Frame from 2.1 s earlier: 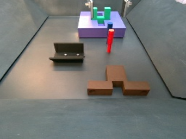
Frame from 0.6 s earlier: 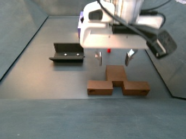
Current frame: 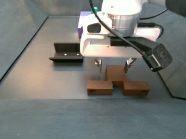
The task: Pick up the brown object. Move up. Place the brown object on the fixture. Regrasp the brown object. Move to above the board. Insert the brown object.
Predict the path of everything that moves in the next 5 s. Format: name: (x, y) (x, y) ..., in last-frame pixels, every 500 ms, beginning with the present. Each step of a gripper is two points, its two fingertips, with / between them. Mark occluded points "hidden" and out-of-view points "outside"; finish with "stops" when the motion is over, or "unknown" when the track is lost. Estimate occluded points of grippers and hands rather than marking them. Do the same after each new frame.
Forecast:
brown T-shaped block: (118, 82) (118, 82) (118, 82) (118, 82) (118, 82) (119, 82) (120, 83) (121, 81) (123, 72) (111, 69) (97, 66)
gripper: (100, 70)/(124, 71) (101, 71)/(124, 72) (102, 73)/(125, 74) (102, 73)/(125, 74) (107, 73)/(121, 73) (110, 73)/(120, 73) (110, 73)/(121, 74) (111, 74)/(121, 74) (112, 63)/(124, 64) (102, 59)/(114, 60) (90, 57)/(101, 58)

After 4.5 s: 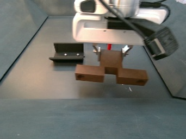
brown T-shaped block: (111, 69) (97, 66) (84, 62) (72, 58) (68, 50) (65, 43) (63, 44) (64, 46) (65, 47) stops
gripper: (102, 59)/(114, 60) (90, 57)/(101, 58) (79, 52)/(90, 54) (69, 41)/(81, 43) (64, 34)/(75, 35) (60, 27)/(71, 28) (57, 29)/(67, 30) (59, 34)/(68, 35) (54, 34)/(75, 35) (55, 19)/(77, 22) (54, 21)/(76, 23)

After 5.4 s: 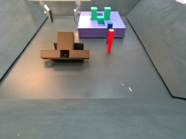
brown T-shaped block: (65, 48) (65, 48) (65, 48) (65, 48) (65, 48) (65, 48) (65, 48) (65, 48) (65, 47) (65, 47) (63, 40)
gripper: (51, 21)/(74, 22) (46, 20)/(70, 20) (42, 18)/(67, 17) (45, 19)/(68, 18) (49, 29)/(72, 28) (54, 34)/(76, 33) (56, 40)/(76, 38) (55, 42)/(76, 41) (60, 41)/(69, 40) stops

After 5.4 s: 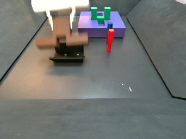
brown T-shaped block: (62, 34) (54, 1) hidden hidden hidden hidden hidden hidden (105, 0) (104, 0) (100, 0)
gripper: (57, 27)/(67, 26) outside outside outside outside outside outside outside outside outside outside

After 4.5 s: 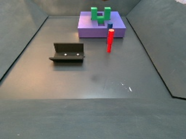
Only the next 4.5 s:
brown T-shaped block: (104, 0) (100, 0) (98, 1) (98, 2) (99, 4) (101, 8) (100, 11) (101, 13) (101, 15) (101, 16)
gripper: outside outside outside outside outside outside (99, 1)/(100, 3) (99, 4)/(99, 7) (100, 8)/(101, 10) (100, 8)/(100, 11)

